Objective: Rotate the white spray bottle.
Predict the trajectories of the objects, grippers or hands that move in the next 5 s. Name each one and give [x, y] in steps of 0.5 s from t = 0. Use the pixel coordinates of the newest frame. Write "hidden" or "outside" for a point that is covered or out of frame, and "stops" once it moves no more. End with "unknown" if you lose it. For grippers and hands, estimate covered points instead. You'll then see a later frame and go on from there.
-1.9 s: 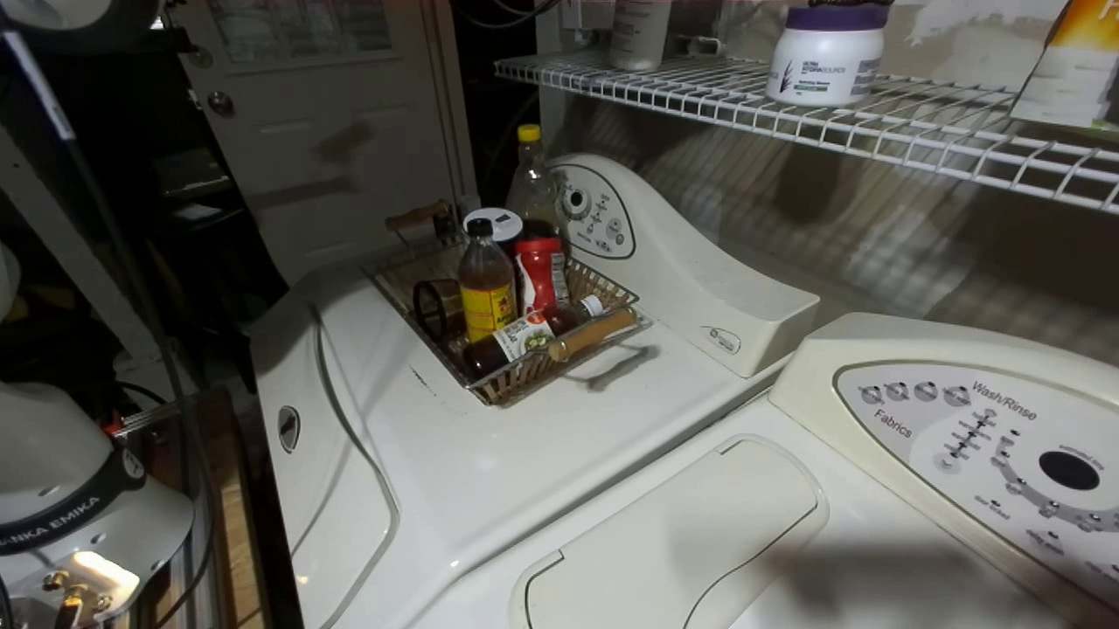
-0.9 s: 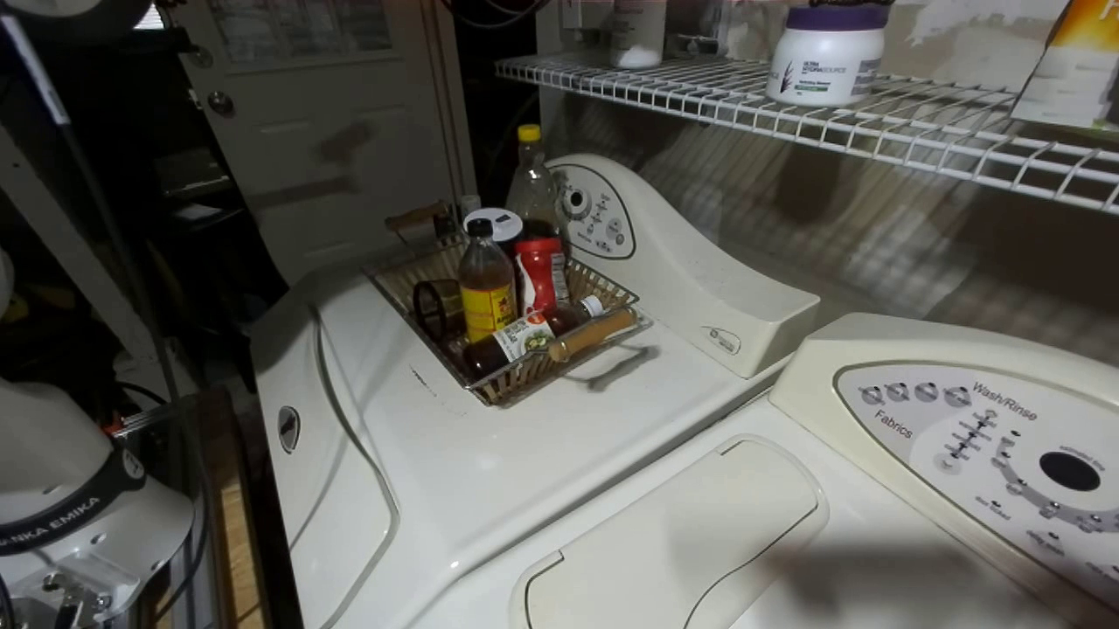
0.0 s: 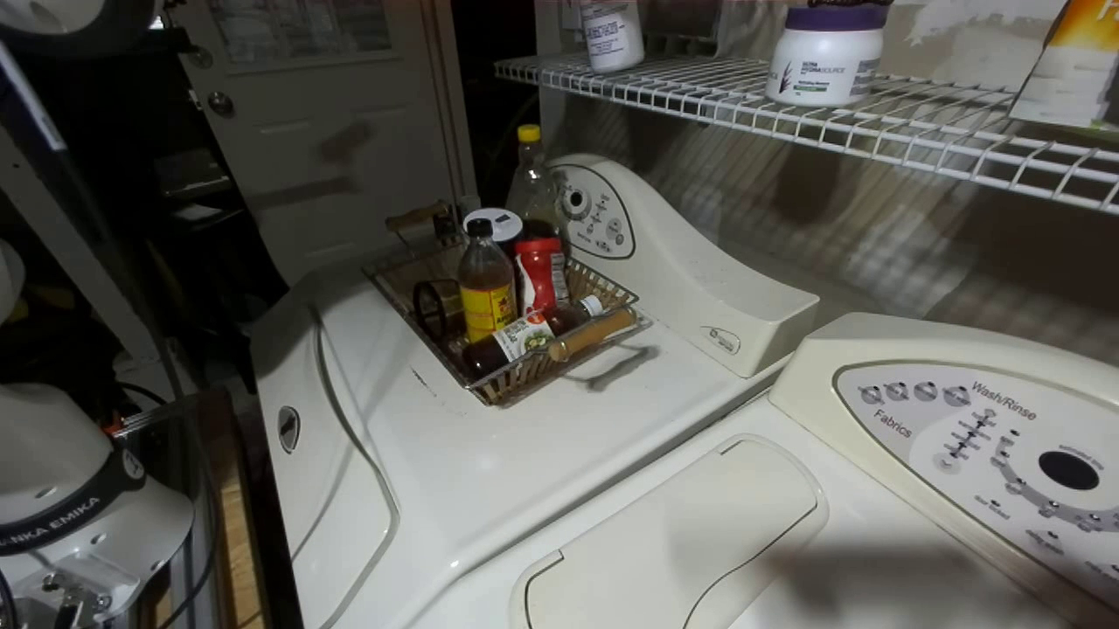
white spray bottle: [610, 31] [612, 31] [622, 31] [632, 30] [644, 31] [652, 31] stops

